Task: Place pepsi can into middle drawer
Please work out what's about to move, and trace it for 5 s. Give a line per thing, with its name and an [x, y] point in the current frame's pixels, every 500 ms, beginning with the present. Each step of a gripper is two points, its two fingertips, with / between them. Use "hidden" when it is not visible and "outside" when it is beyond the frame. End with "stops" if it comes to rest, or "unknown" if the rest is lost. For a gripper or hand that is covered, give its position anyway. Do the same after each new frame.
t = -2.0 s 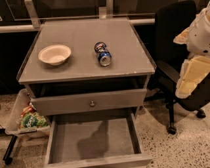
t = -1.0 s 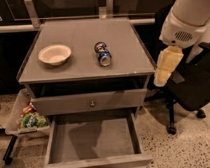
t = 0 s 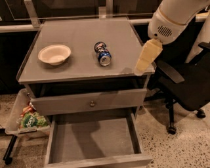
robot gripper with yellow fingers: [138, 73]/[150, 34] [126, 57]/[149, 30] [119, 53]/[145, 30] [109, 53]/[136, 31] [94, 52]/[125, 31] [87, 52]/[120, 33] [85, 54]/[117, 36] [86, 57]/[118, 41] [86, 60]/[117, 44] [88, 63]/[115, 48] [93, 62]/[112, 51]

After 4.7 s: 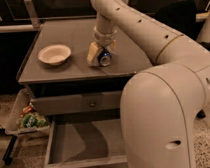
blue pepsi can: [103, 54] [103, 54] [104, 53] [106, 52] [109, 56] [113, 62] [117, 68] [121, 85] [124, 104] [122, 109] [113, 124]
robot gripper with yellow fingers: [90, 63]/[114, 50] [95, 62]/[111, 51] [98, 61]/[112, 51] [101, 59]/[114, 50] [104, 63]/[117, 53] [107, 69]/[120, 59] [110, 76]/[123, 65] [113, 93]/[127, 81] [116, 112]/[130, 100] [113, 117]/[127, 106] [105, 130]/[119, 123]

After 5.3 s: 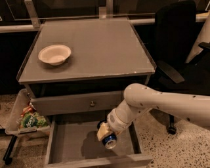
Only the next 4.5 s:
blue pepsi can: [107, 135] [103, 134] [99, 133] [98, 133] [96, 136] [94, 137] [94, 139] [93, 140] stops
robot gripper with yellow fingers: [99, 139]/[113, 134] [96, 138]/[109, 134] [92, 136]/[105, 134] [91, 136]/[104, 135] [89, 138]/[102, 138] [88, 139]/[100, 140] [87, 141]/[100, 142] [87, 141]/[99, 144] [85, 140]/[99, 144] [84, 140]/[98, 143]

